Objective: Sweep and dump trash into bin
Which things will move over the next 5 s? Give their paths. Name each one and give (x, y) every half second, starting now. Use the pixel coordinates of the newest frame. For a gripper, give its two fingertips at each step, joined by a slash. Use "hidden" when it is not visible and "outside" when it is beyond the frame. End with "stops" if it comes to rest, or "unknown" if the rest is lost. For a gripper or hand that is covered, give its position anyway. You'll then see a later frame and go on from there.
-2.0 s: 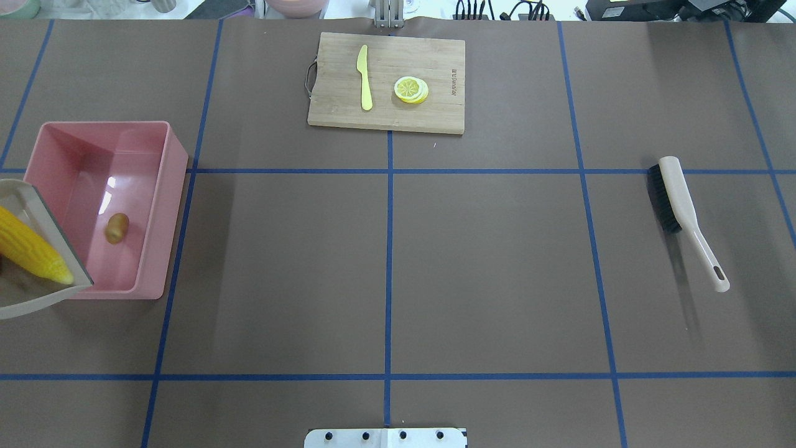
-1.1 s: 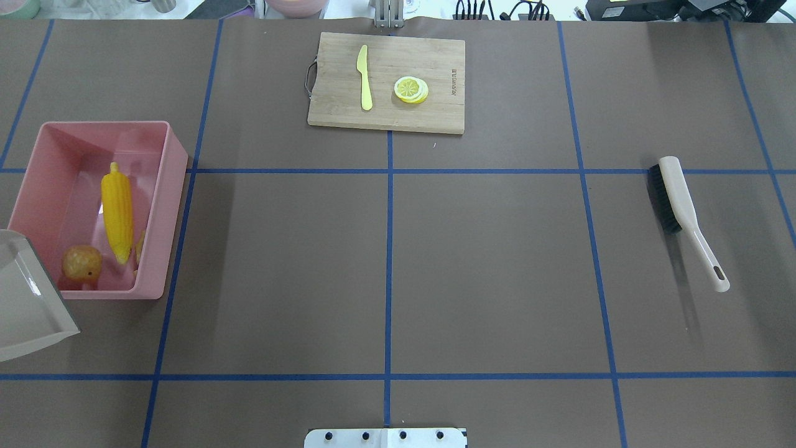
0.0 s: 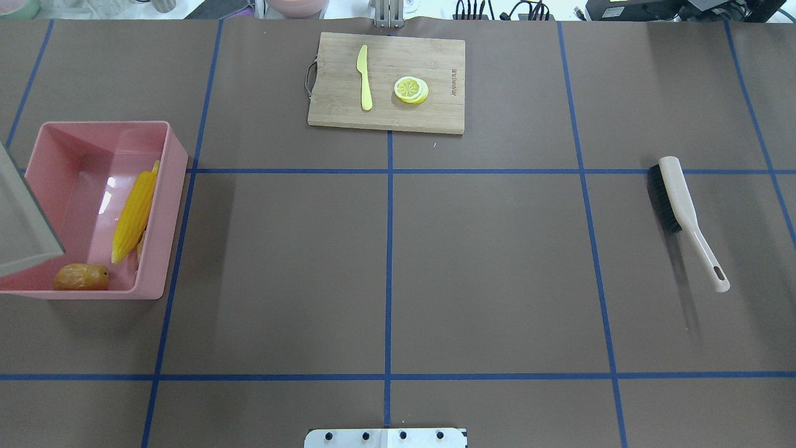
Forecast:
white dustpan: (2, 218) (5, 162) (148, 157) (221, 183) (257, 200) (274, 213) (280, 223) stops
robot's left gripper: outside outside (24, 141)/(25, 160) (145, 181)/(141, 200) (190, 190)/(187, 208) (204, 202)/(201, 219) (211, 211)/(208, 228) (215, 211)/(211, 235) (215, 198)/(207, 244) (194, 189)/(191, 238) (77, 104)/(94, 153)

